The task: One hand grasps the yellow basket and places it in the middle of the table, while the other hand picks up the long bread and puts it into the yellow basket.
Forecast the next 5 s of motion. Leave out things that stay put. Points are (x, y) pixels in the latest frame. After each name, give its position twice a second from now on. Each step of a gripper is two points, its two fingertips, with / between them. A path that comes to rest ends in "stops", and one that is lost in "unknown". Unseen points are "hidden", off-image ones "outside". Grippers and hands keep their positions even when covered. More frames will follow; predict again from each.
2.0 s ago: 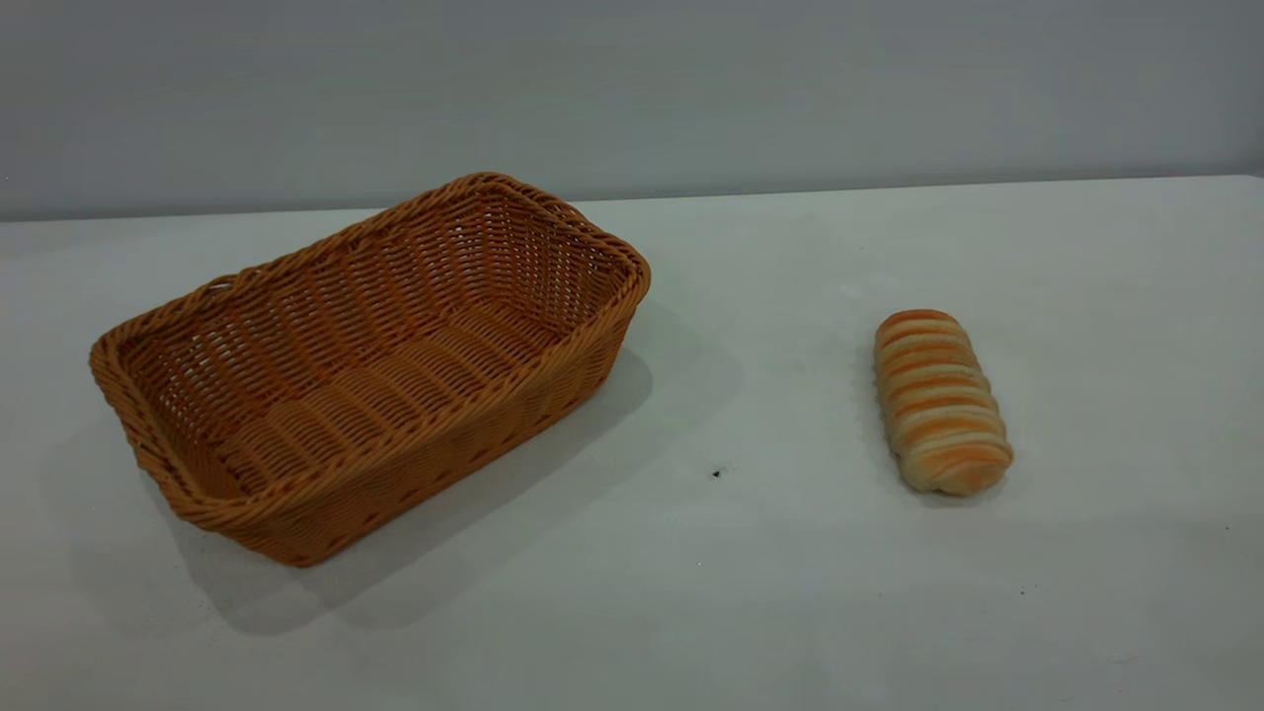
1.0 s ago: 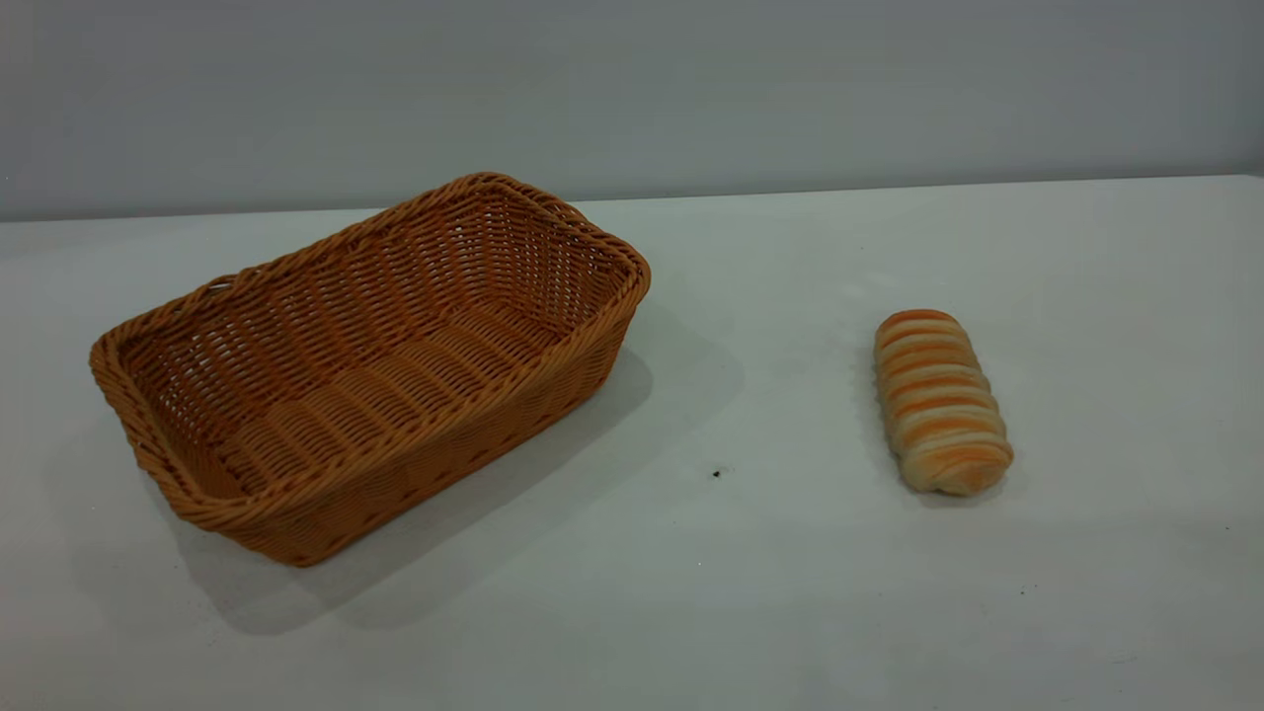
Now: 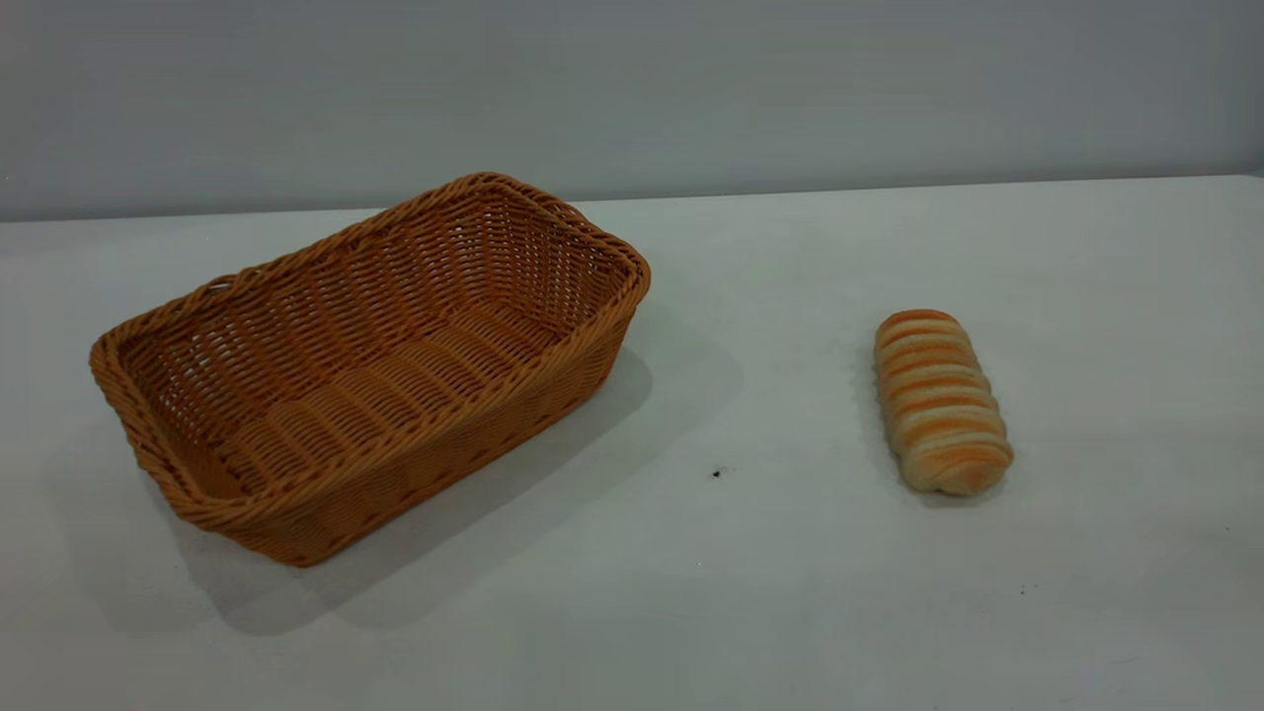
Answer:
woven yellow-brown basket: (377, 369) (377, 369) (377, 369) (389, 371) (431, 377) (472, 383) (537, 393) (565, 415) (567, 428) stops
robot's left gripper: outside outside (11, 394)/(111, 351) (110, 462)/(193, 408) (141, 515)/(201, 470) (201, 470)/(215, 462) (335, 418)/(348, 414) (334, 427)/(354, 419) (301, 419)/(346, 403) (137, 255)/(182, 232) outside

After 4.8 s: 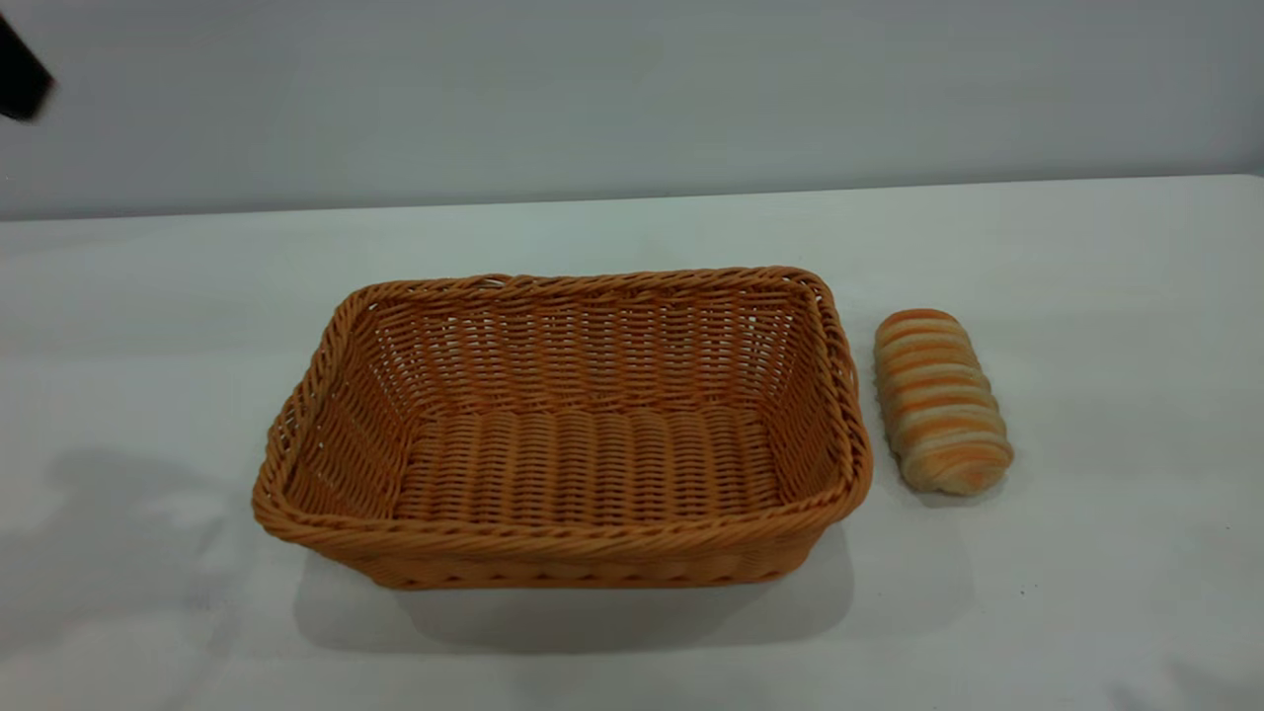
long striped bread: (942, 401) (942, 401) (942, 401) (944, 382) (928, 325) (828, 390) (729, 454) (713, 464) stops
robot's left gripper: outside/(22, 94) outside outside outside outside outside outside outside outside outside outside
robot's right gripper: outside (1075, 206)/(1123, 200) (957, 360)/(997, 353) (947, 414)/(973, 410) (975, 237)/(977, 236) (783, 244)/(787, 243) (706, 290)/(733, 277) (949, 178)/(988, 169) outside outside outside

